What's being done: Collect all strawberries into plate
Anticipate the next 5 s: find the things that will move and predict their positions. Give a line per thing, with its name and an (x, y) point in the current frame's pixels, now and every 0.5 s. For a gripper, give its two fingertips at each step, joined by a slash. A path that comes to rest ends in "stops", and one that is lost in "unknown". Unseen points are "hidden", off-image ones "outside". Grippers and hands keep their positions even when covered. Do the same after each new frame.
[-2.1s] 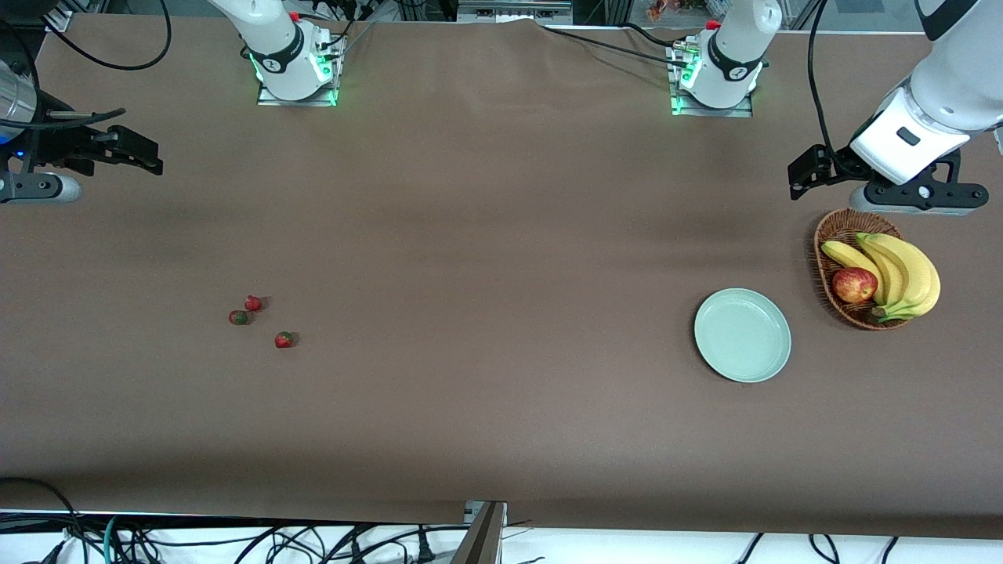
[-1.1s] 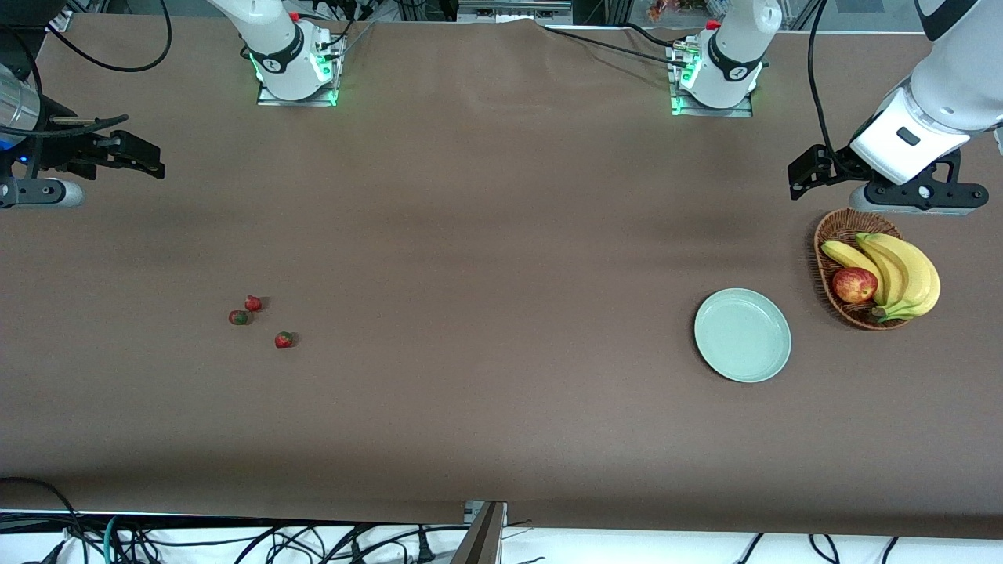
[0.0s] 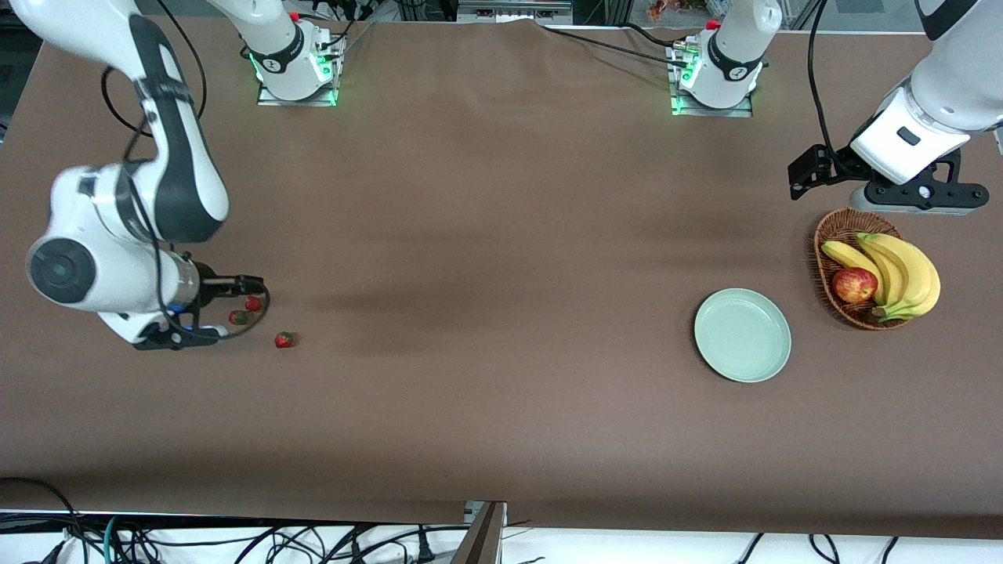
red strawberry: (284, 340) (284, 340) (284, 340) (284, 340) (291, 339) (377, 322) (479, 297) hidden (512, 291) (512, 291) hidden
robot's left gripper: (794, 194)/(856, 197) (793, 193)/(856, 196) (793, 193)/(855, 196) (793, 193)/(855, 196) (793, 193)/(855, 196) (793, 193)/(855, 196) (792, 193)/(854, 196) (792, 193)/(854, 196) (788, 192)/(850, 195) (715, 194)/(767, 203) (572, 245)/(614, 268)
robot's right gripper: (206, 292)/(255, 288) (245, 320)/(289, 316) (257, 334)/(299, 330) (262, 341)/(299, 338) (273, 341)/(288, 340) (364, 330)/(379, 331) (483, 296)/(497, 298) (501, 288)/(523, 291) (441, 312)/(484, 316) (317, 323)/(363, 326) (247, 318)/(292, 318)

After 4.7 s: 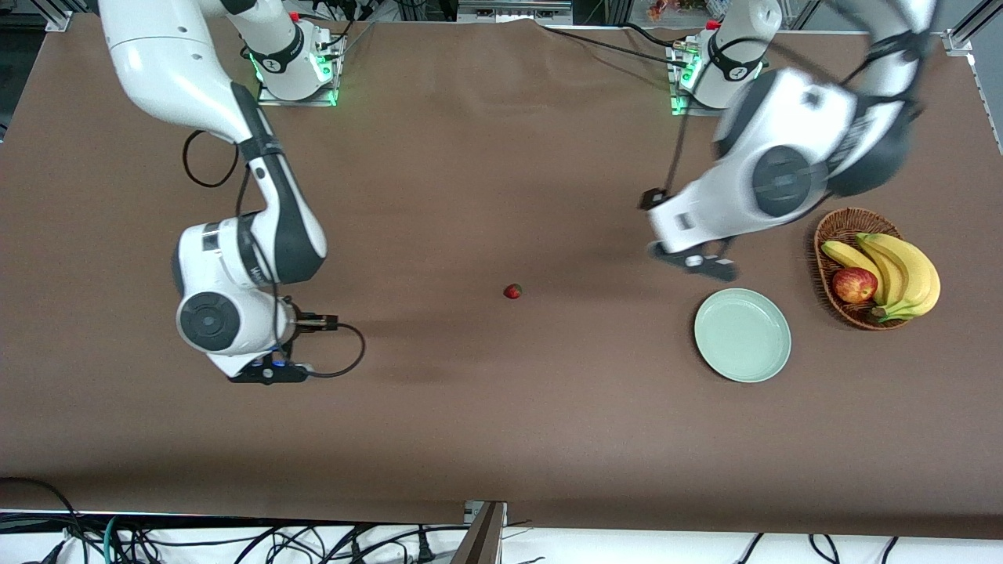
red strawberry: hidden (252, 304) (252, 304) (252, 304) (252, 304) hidden hidden hidden (556, 276) (569, 284) (581, 291)
robot's left gripper: (651, 211)/(700, 228) (540, 273)/(578, 297) (493, 278)/(528, 300) (496, 275)/(530, 297) (501, 284)/(521, 298) (520, 290)/(533, 297) (628, 313)/(641, 323) (738, 332)/(749, 346) (731, 329)/(740, 341) (723, 324)/(741, 350) (718, 295)/(745, 330)
robot's right gripper: (277, 323)/(324, 323) (236, 315)/(280, 315) (228, 307)/(270, 306) (225, 301)/(267, 299) (237, 301)/(264, 300) (248, 303)/(262, 302) (339, 299)/(352, 301) (489, 286)/(502, 291) (553, 272)/(565, 275) (548, 273)/(570, 278) (443, 306)/(486, 313)

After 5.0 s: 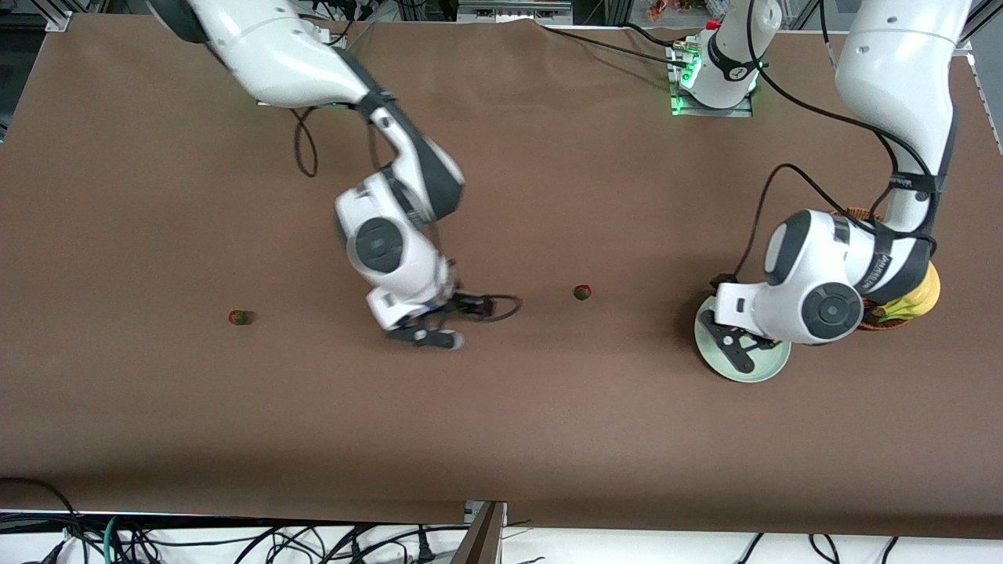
red strawberry: (581, 291) hidden hidden hidden hidden hidden hidden hidden hidden hidden (708, 331)
strawberry with green top: (238, 316) hidden hidden (238, 316) (238, 316) hidden hidden hidden hidden (553, 285) (553, 285)
robot's left gripper: (718, 295)/(745, 330) (631, 275)/(671, 297) (571, 276)/(610, 291) (564, 280)/(601, 295) (573, 285)/(590, 292) (594, 293)/(607, 298) (686, 300)/(700, 307) (714, 315)/(726, 326) (708, 313)/(735, 340) (684, 300)/(718, 329) (626, 292)/(666, 310)
robot's right gripper: (443, 306)/(486, 313) (287, 313)/(332, 315) (215, 315)/(258, 311) (215, 315)/(256, 310) (227, 314)/(242, 312) (247, 310)/(261, 308) (354, 298)/(368, 300) (492, 292)/(504, 297) (547, 281)/(559, 286) (536, 283)/(566, 294) (396, 301)/(439, 309)

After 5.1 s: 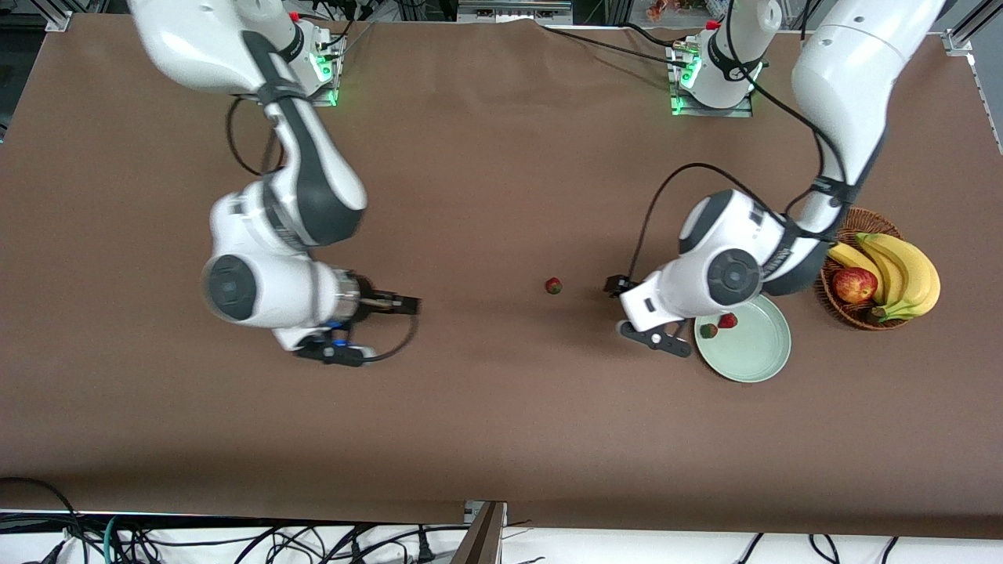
strawberry with green top: (553, 285) hidden hidden hidden hidden hidden hidden (715, 352) stops
robot's left gripper: (614, 292)/(655, 308) (540, 283)/(582, 284) (540, 286)/(579, 286) (549, 287)/(564, 287) (574, 293)/(589, 292) (683, 296)/(699, 299) (749, 322)/(761, 333) (744, 324)/(764, 346) (732, 312)/(764, 347) (724, 257)/(774, 281) (803, 234)/(869, 247)
robot's right gripper: (371, 300)/(415, 306) (223, 298)/(275, 301) (152, 238)/(209, 243) (68, 167)/(126, 177) (94, 167)/(155, 174) (93, 170)/(155, 174) (97, 174)/(159, 178) stops

